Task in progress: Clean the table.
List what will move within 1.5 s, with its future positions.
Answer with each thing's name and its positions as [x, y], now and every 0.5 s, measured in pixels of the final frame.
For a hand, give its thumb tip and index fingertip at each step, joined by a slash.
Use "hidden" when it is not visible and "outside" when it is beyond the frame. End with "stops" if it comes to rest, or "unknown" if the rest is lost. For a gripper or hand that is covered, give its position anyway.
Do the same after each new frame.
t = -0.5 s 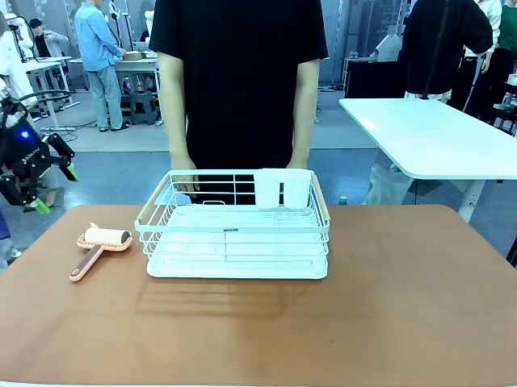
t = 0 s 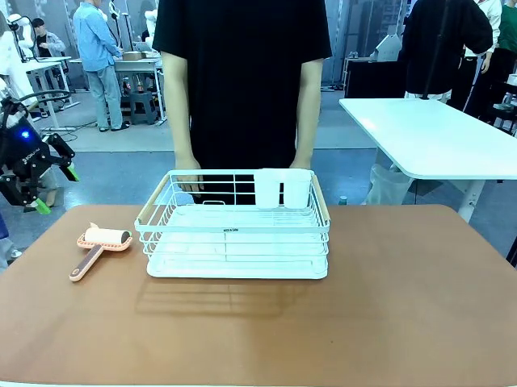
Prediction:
human hand on the left: [202, 189]/[199, 198] [208, 189]/[204, 198] [214, 189]/[211, 199] [223, 190]/[220, 199]
human hand on the right: [288, 187]/[292, 197] [294, 188]/[298, 198] [301, 188]/[305, 197] [312, 187]/[316, 197]

